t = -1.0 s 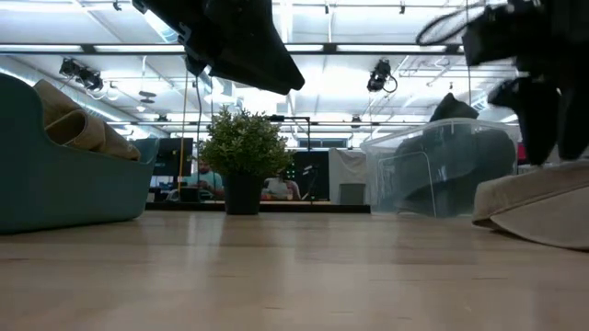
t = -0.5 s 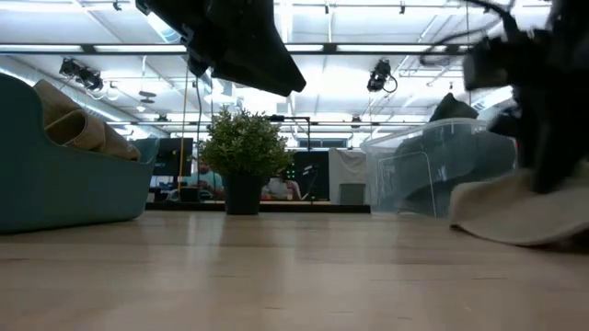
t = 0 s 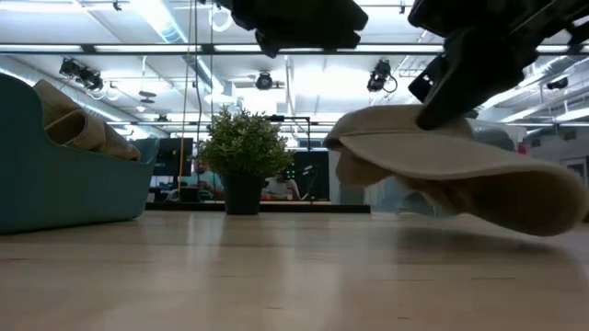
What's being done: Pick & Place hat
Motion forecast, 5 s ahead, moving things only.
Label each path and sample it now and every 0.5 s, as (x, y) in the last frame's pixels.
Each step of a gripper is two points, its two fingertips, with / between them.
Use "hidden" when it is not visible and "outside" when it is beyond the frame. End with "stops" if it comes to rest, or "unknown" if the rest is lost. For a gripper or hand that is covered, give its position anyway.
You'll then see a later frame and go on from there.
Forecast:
beige cap: (456, 167) (401, 133) (358, 120) (307, 109) (210, 63) (107, 78) (60, 96) (60, 106) (59, 114) (54, 121) (48, 127)
robot's left gripper: (357, 41)/(362, 22) (361, 65)/(366, 48) (345, 87)/(346, 79) (308, 112)/(308, 110) (213, 26)/(212, 23) (98, 19)/(94, 17) outside outside outside (77, 29)/(70, 11) (53, 113)/(53, 113)
robot's right gripper: (420, 125)/(419, 126) (377, 72)/(377, 72) (364, 71)/(363, 72) (388, 78)/(370, 89) (402, 79)/(380, 91) (405, 84)/(383, 95) stops

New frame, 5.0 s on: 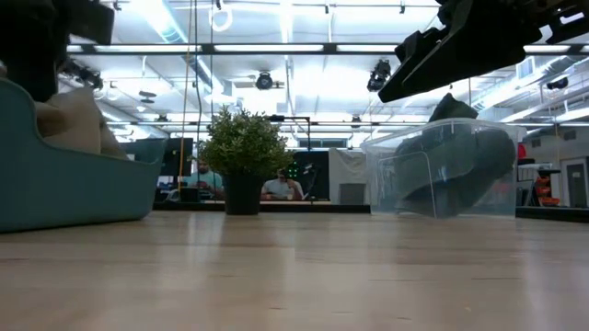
beige cap: (48, 127) (46, 108) (39, 106) stops
robot's left gripper: (53, 113)/(53, 113) (137, 44)/(137, 44) (125, 25)/(125, 25) (139, 52)/(139, 52) (146, 50)/(146, 50) (143, 58)/(143, 58) (145, 68)/(145, 68) stops
robot's right gripper: (403, 89)/(381, 97) (402, 6)/(386, 26) outside (482, 2)/(468, 21) (494, 24)/(480, 40) (485, 62)/(472, 76) (487, 54)/(473, 68) stops

